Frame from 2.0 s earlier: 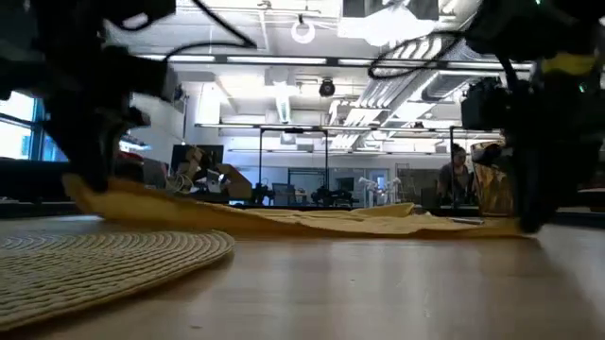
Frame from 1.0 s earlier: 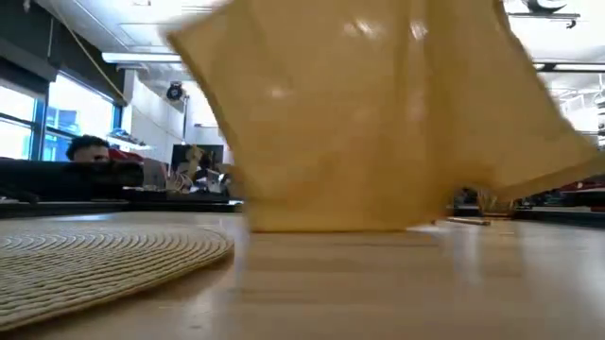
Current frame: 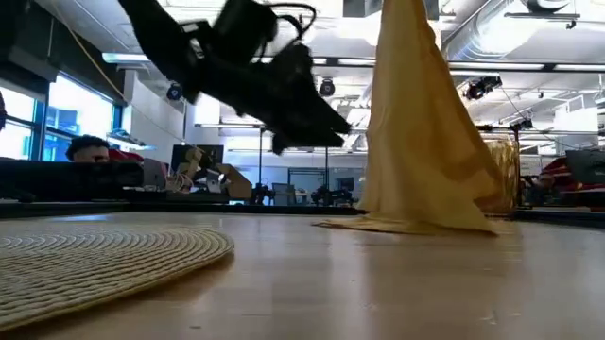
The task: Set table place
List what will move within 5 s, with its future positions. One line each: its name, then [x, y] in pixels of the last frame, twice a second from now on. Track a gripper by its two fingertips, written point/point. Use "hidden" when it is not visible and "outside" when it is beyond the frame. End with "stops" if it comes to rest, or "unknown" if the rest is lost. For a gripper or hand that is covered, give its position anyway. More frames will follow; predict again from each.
yellow cloth napkin: [423, 132] [425, 132] [426, 132] [428, 132] [429, 132] [423, 134] [382, 97] [309, 110] [293, 125] [293, 167] [296, 203]
left gripper: [351, 129]/[344, 144] [378, 99]/[366, 115] [394, 97]/[383, 110] [403, 113]/[395, 121] [410, 118]/[406, 122] [375, 162]/[372, 165] [241, 37]/[237, 42] [236, 22]/[232, 25] [226, 40]/[221, 43] [150, 110]/[152, 109] [82, 163]/[89, 159]
right gripper: outside outside outside outside outside outside outside [373, 11]/[379, 14] [395, 34]/[400, 35] [498, 126]/[506, 127] [577, 199]/[585, 201]

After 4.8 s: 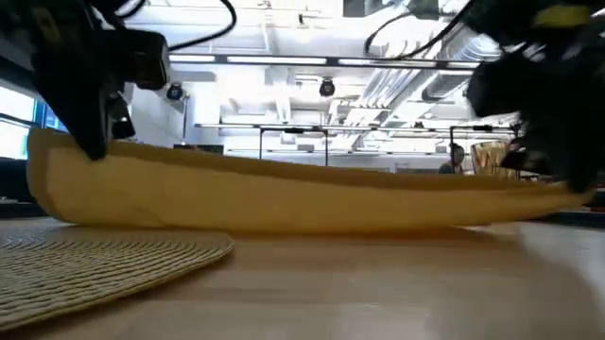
yellow cloth napkin: [293, 196] [301, 212] [310, 227] [317, 240] [314, 239] [304, 218] [315, 156] [326, 198] [324, 204] [324, 211] [326, 220]
left gripper: [95, 160]/[104, 156] [61, 168]/[67, 165] [27, 177]/[30, 174] [0, 184]/[0, 181] [0, 182]/[0, 179] [6, 149]/[8, 147] [59, 72]/[67, 70] [181, 132]/[187, 129] [190, 153]/[196, 151] [189, 171]/[196, 170] [187, 180]/[201, 178]
right gripper: [572, 191]/[581, 193] [584, 210]/[590, 213] [596, 230]/[598, 234] [603, 247]/[603, 252] [603, 250]/[603, 252] [603, 196]/[603, 198] [577, 69]/[579, 72] [463, 143]/[470, 146] [444, 163]/[449, 166] [437, 172]/[443, 174] [469, 188]/[476, 187]

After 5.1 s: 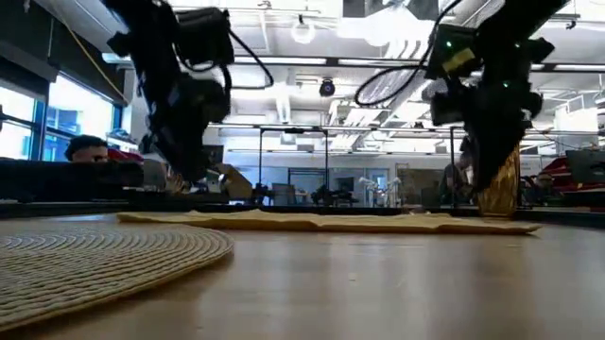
yellow cloth napkin: [326, 222] [329, 223] [331, 224] [331, 224] [328, 225] [329, 226] [333, 227] [337, 228] [332, 224] [321, 216] [317, 212]
left gripper: [187, 182]/[202, 179] [211, 191]/[219, 188] [229, 176]/[233, 174] [266, 141]/[271, 138] [261, 186]/[268, 185] [234, 215]/[247, 216] [218, 201]/[238, 205] [203, 187]/[230, 193] [210, 175]/[233, 179] [231, 164]/[244, 163] [240, 162]/[248, 160]
right gripper: [475, 191]/[483, 190] [409, 209]/[416, 210] [354, 193]/[361, 195] [412, 188]/[420, 189] [464, 215]/[475, 216] [480, 220]/[504, 220] [503, 214]/[546, 213] [527, 208]/[588, 206] [535, 204]/[599, 197] [532, 201]/[590, 188] [501, 212]/[543, 202]

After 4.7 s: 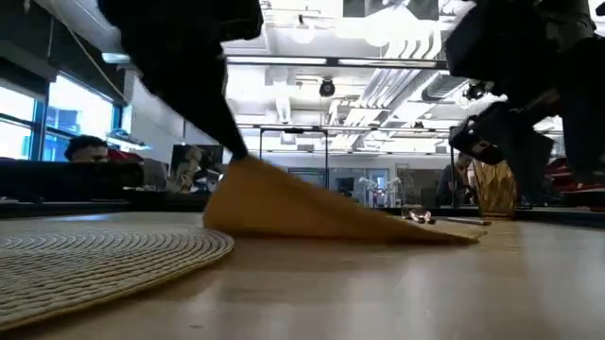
yellow cloth napkin: [317, 212] [318, 211] [319, 210] [326, 144] [315, 179] [315, 197] [314, 200] [314, 207] [314, 216] stops
left gripper: [240, 160]/[248, 157] [241, 164]/[248, 161] [241, 168]/[249, 166] [220, 58]/[228, 54] [240, 120]/[246, 118] [253, 156]/[259, 154] [257, 154]/[263, 152] [254, 178]/[260, 176] [242, 157]/[248, 155] [256, 186]/[262, 184] [239, 209]/[249, 209]
right gripper: [531, 200]/[586, 184] [481, 220]/[514, 213] [430, 240]/[441, 243] [434, 98]/[441, 106] [372, 141]/[377, 144] [360, 175]/[366, 178] [359, 183]/[364, 187] [354, 190]/[360, 194] [351, 157]/[362, 161] [369, 190]/[375, 192] [368, 212]/[382, 212]

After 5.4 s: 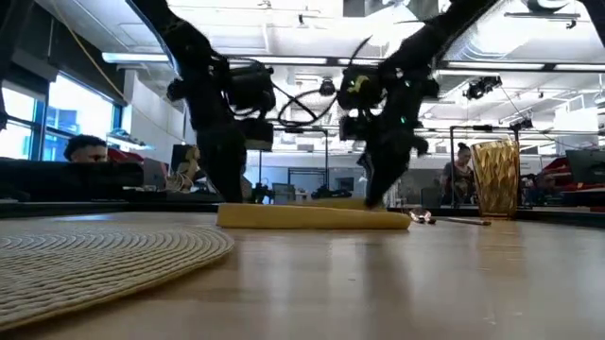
yellow cloth napkin: [312, 214] [289, 169] [285, 193] [284, 201] [284, 206] stops
left gripper: [233, 209]/[241, 208] [236, 137]/[242, 134] [228, 173]/[234, 169] [227, 178]/[233, 175] [200, 173]/[212, 177] [175, 178]/[181, 176] [187, 195]/[196, 194] [198, 202]/[207, 201] [234, 202]/[243, 201] [205, 208]/[216, 206] [205, 208]/[216, 206]
right gripper: [365, 205]/[372, 208] [342, 149]/[348, 151] [351, 185]/[357, 188] [361, 196]/[368, 200] [376, 200]/[391, 200] [387, 173]/[391, 175] [374, 170]/[380, 173] [377, 171]/[382, 173] [379, 170]/[384, 173] [355, 175]/[361, 179] [355, 202]/[363, 205]

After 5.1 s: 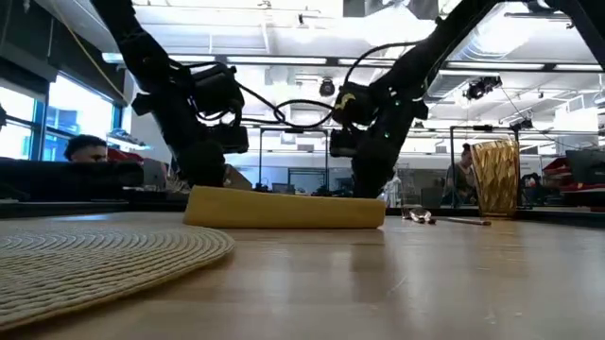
yellow cloth napkin: [283, 210] [284, 205] [286, 185] [286, 197] [286, 210] [282, 216] [278, 217] [227, 214] [165, 211] [114, 207] [114, 207]
left gripper: [205, 208]/[216, 206] [241, 179]/[249, 177] [221, 135]/[229, 130] [213, 176]/[221, 171] [209, 205]/[218, 203] [185, 208]/[201, 209] [242, 187]/[250, 185] [214, 193]/[233, 194] [159, 207]/[196, 212] [106, 200]/[156, 201] [166, 121]/[174, 118]
right gripper: [355, 208]/[364, 210] [348, 196]/[356, 199] [372, 160]/[382, 163] [358, 172]/[364, 176] [347, 190]/[353, 193] [344, 188]/[350, 191] [352, 128]/[357, 135] [363, 115]/[368, 122] [373, 116]/[379, 124] [354, 94]/[357, 108] [285, 122]/[296, 145]

